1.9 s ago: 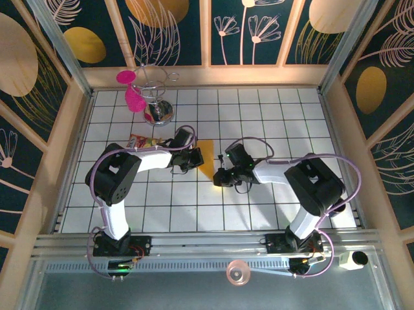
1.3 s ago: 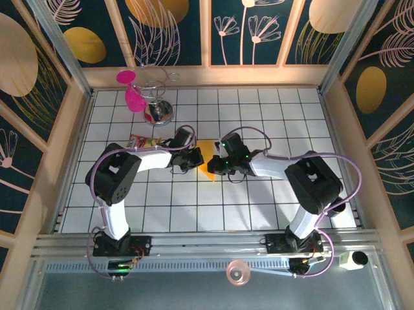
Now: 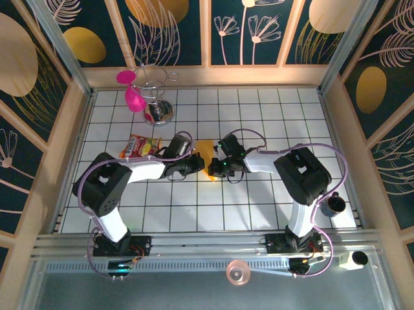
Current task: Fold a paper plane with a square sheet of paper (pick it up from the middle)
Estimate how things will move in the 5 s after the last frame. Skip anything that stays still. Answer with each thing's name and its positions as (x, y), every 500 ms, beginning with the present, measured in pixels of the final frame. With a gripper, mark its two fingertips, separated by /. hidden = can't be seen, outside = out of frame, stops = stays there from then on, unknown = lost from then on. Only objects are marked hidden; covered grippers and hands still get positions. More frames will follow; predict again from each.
robot's left gripper: (204, 166)/(204, 166) (204, 169)/(204, 169) (200, 165)/(200, 165) (191, 158)/(191, 158) (181, 151)/(182, 151) (182, 157)/(187, 154) (189, 162)/(194, 158) (192, 161)/(196, 157) (193, 161)/(196, 159) (198, 157)/(201, 155) (197, 158)/(199, 156)
robot's right gripper: (209, 173)/(209, 174) (209, 174)/(209, 174) (209, 173)/(210, 173) (209, 172)/(209, 172) (210, 172)/(210, 172) (202, 160)/(205, 161) (205, 160)/(210, 161) (208, 163)/(212, 164) stops

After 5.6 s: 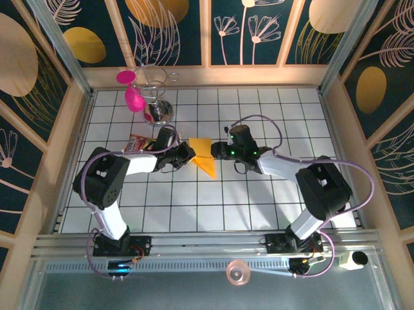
orange folded paper: (202, 156) (199, 151) (198, 148) (198, 145) (197, 144) (197, 145) (198, 148) stops
robot's right gripper: (213, 149)/(223, 148) (201, 168)/(207, 165) (203, 168)/(208, 165) (203, 163)/(207, 162) (203, 165)/(208, 162) (203, 164)/(210, 159) (204, 165)/(208, 160) (203, 164)/(210, 158) (204, 168)/(210, 163) (205, 165)/(207, 163) (206, 164)/(206, 164)

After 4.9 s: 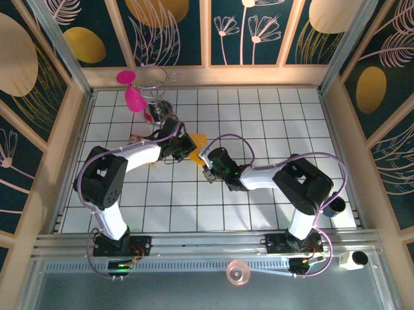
orange folded paper: (197, 149) (198, 151) (198, 152) (198, 152) (197, 151) (196, 150) (194, 152) (192, 156) (191, 161) (193, 162) (195, 164)
robot's left gripper: (194, 149)/(194, 148) (194, 148)/(194, 148) (194, 148)/(195, 148) (195, 146)/(195, 146) (195, 145)/(195, 145) (196, 145)/(196, 145) (195, 145)/(196, 145) (177, 134)/(183, 129) (166, 150)/(173, 143) (178, 163)/(184, 157) (189, 165)/(196, 159)
robot's right gripper: (206, 164)/(206, 164) (208, 165)/(208, 165) (208, 166)/(208, 166) (208, 167)/(208, 167) (199, 161)/(207, 157) (201, 165)/(207, 162) (206, 163)/(207, 163) (203, 170)/(203, 170) stops

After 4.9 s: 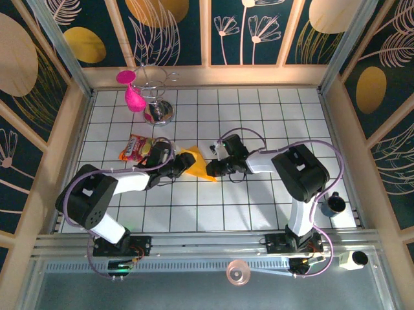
robot's left gripper: (188, 166)/(194, 160) (191, 164)/(198, 158) (191, 166)/(198, 161) (190, 166)/(197, 161) (190, 167)/(198, 161) (190, 167)/(198, 161) (190, 167)/(198, 161) (188, 165)/(198, 159) (187, 150)/(195, 145) (198, 159)/(201, 157) (200, 163)/(202, 162)

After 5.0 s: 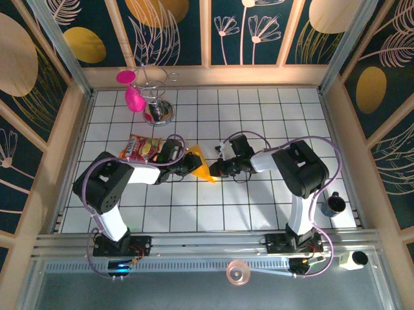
robot's left gripper: (200, 163)/(202, 162) (202, 160)/(203, 160) (203, 160)/(204, 159) (203, 161)/(204, 160) (203, 160)/(204, 160) (203, 161)/(204, 160) (203, 161)/(205, 160) (203, 161)/(204, 161) (201, 155)/(202, 154) (202, 162)/(203, 162) (203, 160)/(203, 159)

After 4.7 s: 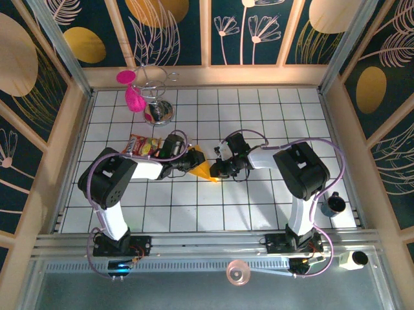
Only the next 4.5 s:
robot's right gripper: (209, 176)/(210, 176) (209, 176)/(210, 176) (209, 176)/(210, 176) (205, 168)/(206, 168) (207, 171)/(208, 171) (207, 171)/(208, 171) (212, 175)/(212, 175) (215, 177)/(215, 177) (221, 181)/(221, 181) (208, 168)/(208, 168)

